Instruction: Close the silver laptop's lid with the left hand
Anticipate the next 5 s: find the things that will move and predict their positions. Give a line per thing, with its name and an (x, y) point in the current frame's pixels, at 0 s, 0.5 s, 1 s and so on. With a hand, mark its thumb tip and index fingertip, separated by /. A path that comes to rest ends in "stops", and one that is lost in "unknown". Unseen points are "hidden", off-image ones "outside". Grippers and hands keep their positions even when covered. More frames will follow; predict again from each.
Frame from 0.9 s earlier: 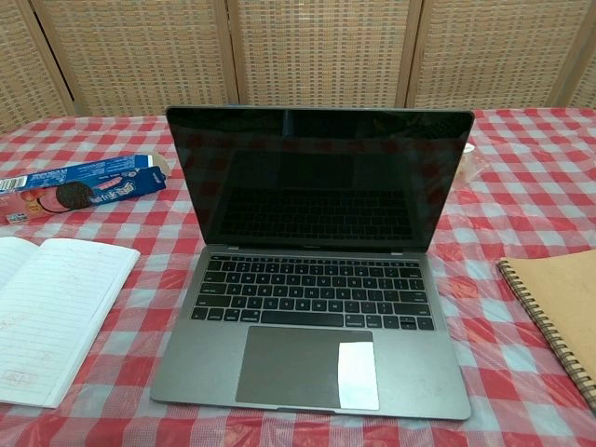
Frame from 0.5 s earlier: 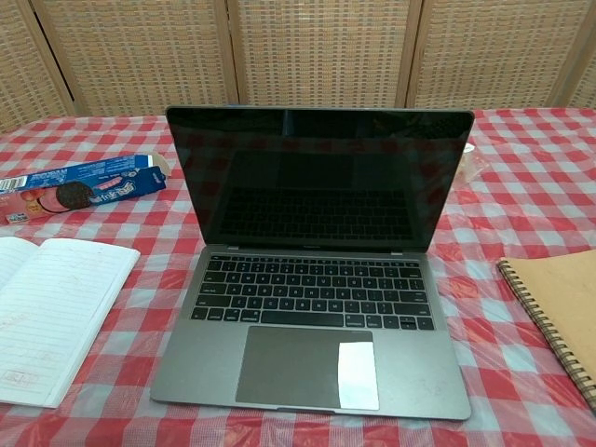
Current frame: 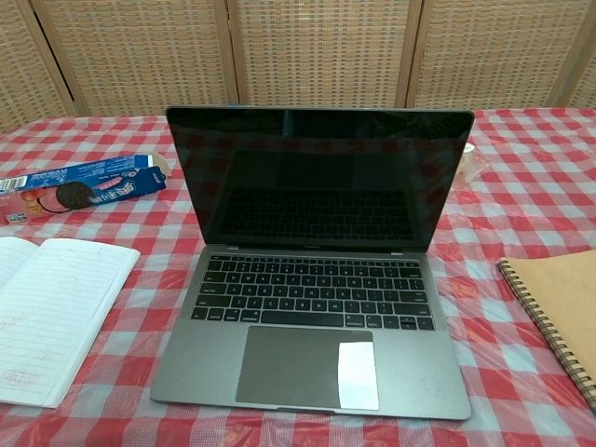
silver laptop: (315, 263) (315, 263) (315, 263) (315, 263) (315, 263) (315, 263) (315, 263) (315, 271) (314, 289) (313, 320) (312, 331)
silver five-fingered robot hand: outside outside outside outside (180, 31)/(264, 35) (212, 42)/(284, 62) (256, 54)/(311, 98) (275, 71)/(319, 130) (274, 100)/(316, 166) (263, 155)/(302, 224) (256, 214)/(289, 283)

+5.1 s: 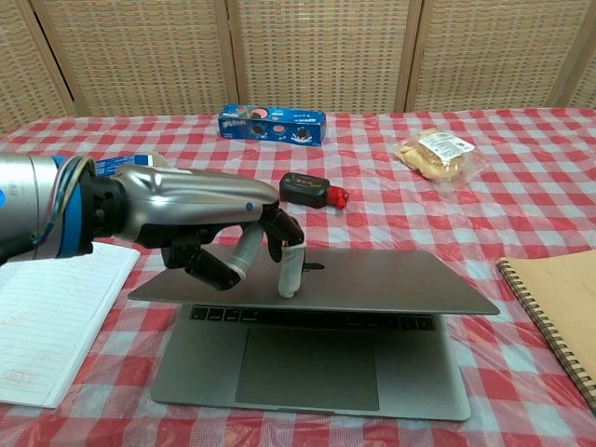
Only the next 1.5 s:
silver five-fingered robot hand: (255, 226)/(287, 295) (248, 290)/(272, 354) (237, 316)/(259, 373) (211, 226)/(277, 158)

